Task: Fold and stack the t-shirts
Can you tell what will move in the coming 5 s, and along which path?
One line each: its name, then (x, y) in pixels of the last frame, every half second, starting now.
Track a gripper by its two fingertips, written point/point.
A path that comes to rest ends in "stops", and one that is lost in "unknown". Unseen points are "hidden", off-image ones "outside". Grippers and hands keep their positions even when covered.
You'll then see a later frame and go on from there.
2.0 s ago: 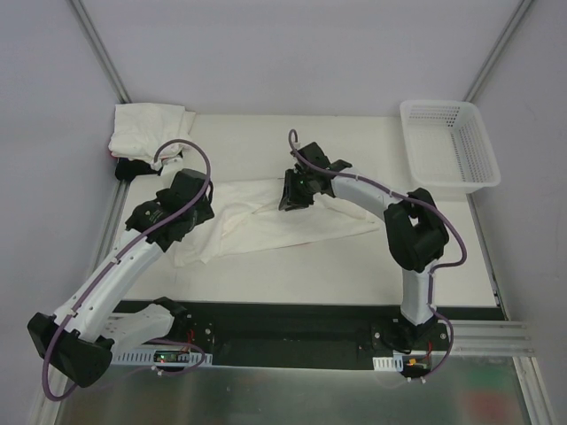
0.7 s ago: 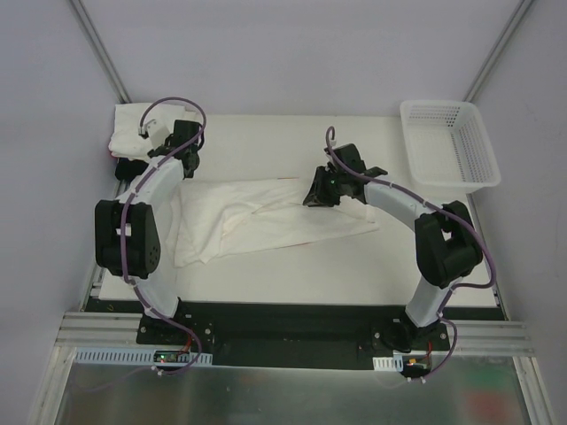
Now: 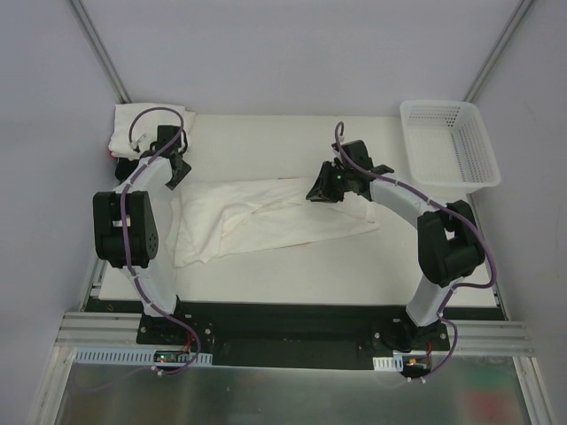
white t-shirt with red print: (260, 217) (260, 217) (260, 217) (260, 217) (260, 217) (260, 215) (258, 208) (257, 202) stops
robot's left gripper: (175, 183)/(182, 175) (180, 186)/(186, 179) (177, 183)/(184, 176) (174, 185)/(181, 177) (177, 187)/(182, 182) (181, 182)/(181, 181) (179, 161)/(179, 161) (183, 149)/(183, 149) (179, 148)/(198, 136) (188, 164)/(210, 152) (208, 182)/(229, 173)
robot's right gripper: (308, 198)/(311, 199) (311, 195)/(315, 197) (313, 196)/(316, 197) (314, 195)/(318, 197) (315, 194)/(318, 196) (318, 192)/(321, 194) (319, 191)/(321, 193) (319, 192)/(322, 194) (306, 187)/(310, 189) (257, 201)/(261, 202) (252, 196)/(257, 197)

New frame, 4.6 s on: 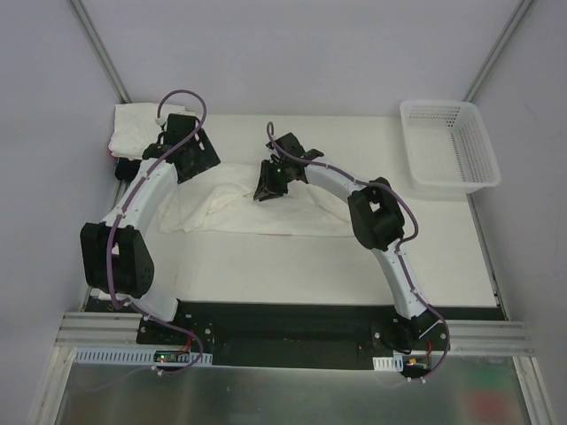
robot's left gripper: (193, 174)/(215, 163) (212, 190)/(232, 182) (216, 200)/(223, 199) (215, 203)/(222, 204) (212, 207)/(219, 208) (207, 207)/(215, 208) (207, 209)/(214, 210) (213, 210)/(220, 211) (210, 209)/(216, 210) stops
robot's right gripper: (256, 199)/(260, 200) (259, 200)/(263, 201) (320, 171)/(324, 173) (325, 171)/(329, 173) (329, 167)/(333, 169) (333, 169)/(336, 171) stops

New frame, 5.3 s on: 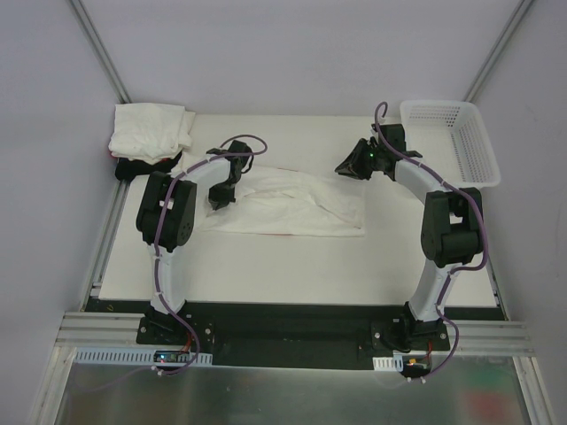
white t-shirt with red print: (256, 199) (256, 199) (257, 200) (258, 201) (258, 201) (258, 201) (258, 201) (258, 201) (266, 195) (278, 188) (306, 198)
robot's left gripper: (213, 207)/(214, 207) (223, 192)/(224, 192) (229, 204)/(229, 205) (229, 222)/(233, 223) (231, 201)/(250, 204) (212, 188)/(230, 183) (212, 189)/(227, 181) (205, 187)/(218, 176) (208, 183)/(217, 173) (224, 161)/(232, 154) (265, 165)/(274, 161)
robot's right gripper: (337, 170)/(339, 172) (337, 169)/(339, 171) (338, 168)/(340, 170) (340, 169)/(341, 171) (340, 166)/(343, 169) (325, 175)/(332, 180) (326, 179)/(332, 184) (328, 176)/(334, 181) (345, 171)/(350, 178) (353, 153)/(357, 159) (352, 151)/(357, 158)

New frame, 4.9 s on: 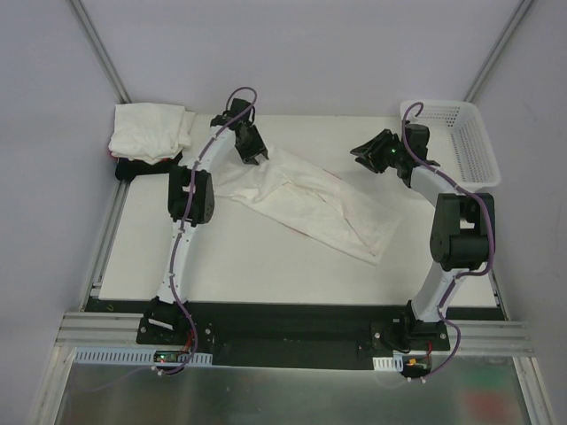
white t-shirt with red print: (305, 197) (315, 204) (315, 204) (315, 204) (318, 198) (310, 190) (310, 190) (310, 190) (310, 190) (306, 194) (275, 201)
robot's left gripper: (260, 163)/(268, 158) (264, 167)/(282, 162) (242, 162)/(259, 156) (224, 194)/(237, 187) (232, 173)/(244, 166) (222, 152)/(233, 143) (249, 143)/(265, 137) (290, 200)/(303, 198) (308, 208)/(320, 208) (301, 218)/(313, 217) (259, 222)/(273, 219)
robot's right gripper: (352, 151)/(357, 158) (350, 165)/(355, 171) (315, 174)/(322, 179) (329, 163)/(336, 168) (345, 142)/(352, 147) (351, 163)/(358, 169) (350, 172)/(357, 178) (347, 170)/(354, 176) (349, 166)/(356, 173) (354, 156)/(360, 163) (358, 152)/(364, 159)

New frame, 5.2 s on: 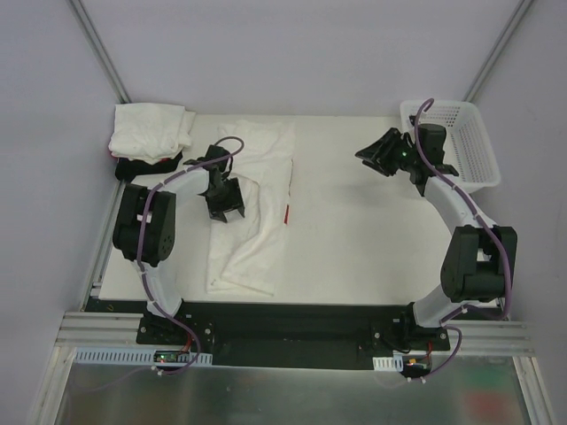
white t-shirt with red print: (251, 205) (246, 207) (245, 207) (245, 207) (245, 207) (246, 207) (246, 207) (246, 207) (248, 207) (282, 203) (300, 201)
robot's left gripper: (229, 220)/(244, 216) (233, 209)/(249, 205) (228, 187)/(245, 183) (227, 187)/(243, 184) (226, 189)/(242, 185) (219, 186)/(235, 182) (220, 187)/(236, 183) (220, 187)/(236, 183) (220, 187)/(236, 183) (221, 191)/(236, 187) (224, 192)/(239, 188)
robot's right gripper: (357, 154)/(364, 161) (342, 162)/(349, 168) (289, 165)/(296, 170) (269, 186)/(277, 190) (264, 194)/(271, 198) (301, 192)/(307, 198) (291, 193)/(298, 198) (283, 192)/(287, 195) (286, 195)/(286, 195) (327, 188)/(327, 188) (340, 185)/(343, 189)

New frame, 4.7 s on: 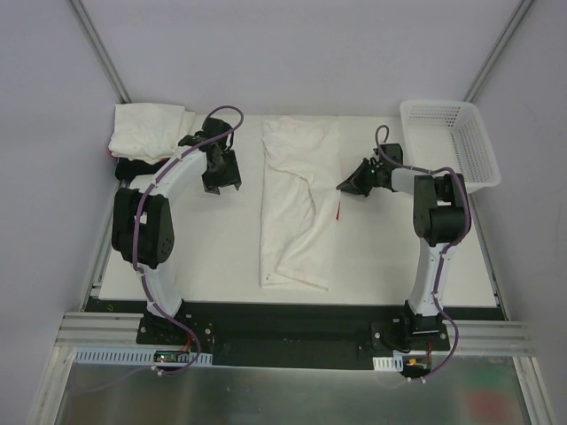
robot's left gripper: (221, 192)/(237, 188) (232, 192)/(248, 189) (260, 233)/(276, 235) (256, 258)/(271, 261) (254, 259)/(270, 262) (254, 259)/(269, 263) (253, 273)/(267, 276) (260, 276)/(273, 277) (268, 269)/(280, 270) stops
robot's right gripper: (338, 188)/(338, 188) (351, 184)/(354, 188) (336, 211)/(340, 214) (326, 244)/(330, 246) (333, 251)/(341, 254) (337, 257)/(346, 260) (338, 261)/(348, 264) (335, 264)/(345, 266) (331, 263)/(341, 266) (320, 260)/(330, 263) (323, 270)/(332, 273)

